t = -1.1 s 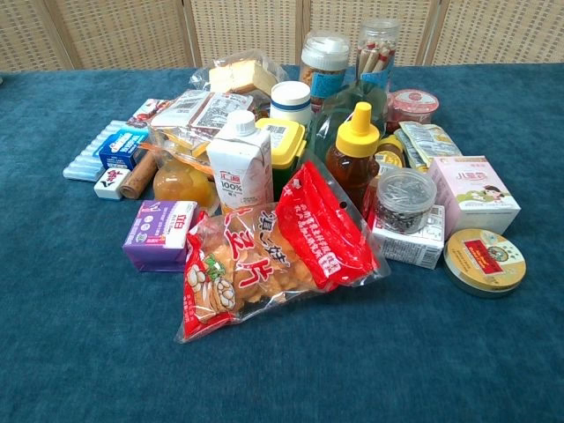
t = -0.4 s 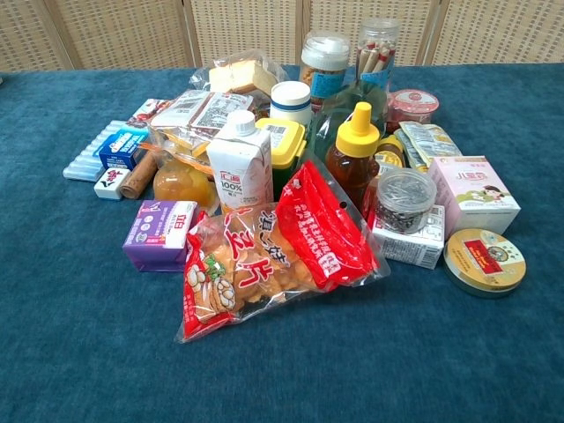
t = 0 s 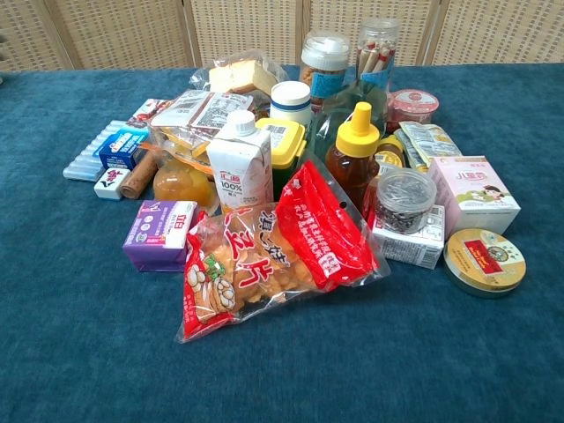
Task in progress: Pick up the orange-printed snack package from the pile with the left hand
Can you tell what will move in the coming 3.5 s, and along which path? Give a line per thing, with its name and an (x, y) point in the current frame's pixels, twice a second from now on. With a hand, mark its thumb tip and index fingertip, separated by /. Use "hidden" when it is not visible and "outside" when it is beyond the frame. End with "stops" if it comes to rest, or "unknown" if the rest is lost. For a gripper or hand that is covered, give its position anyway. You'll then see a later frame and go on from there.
orange-printed clear snack package: (197, 130) (197, 130) (197, 130) (202, 129) (206, 127) (196, 119) (138, 46) hidden
bread in clear bag: (240, 81) (240, 81) (240, 81) (241, 81) (240, 86) (234, 99) (232, 104) (232, 104)
left robot hand: outside (68, 150)/(112, 69) (144, 152)/(180, 81) (179, 162)/(212, 89) (184, 161)/(219, 92) (165, 141)/(202, 82) outside outside

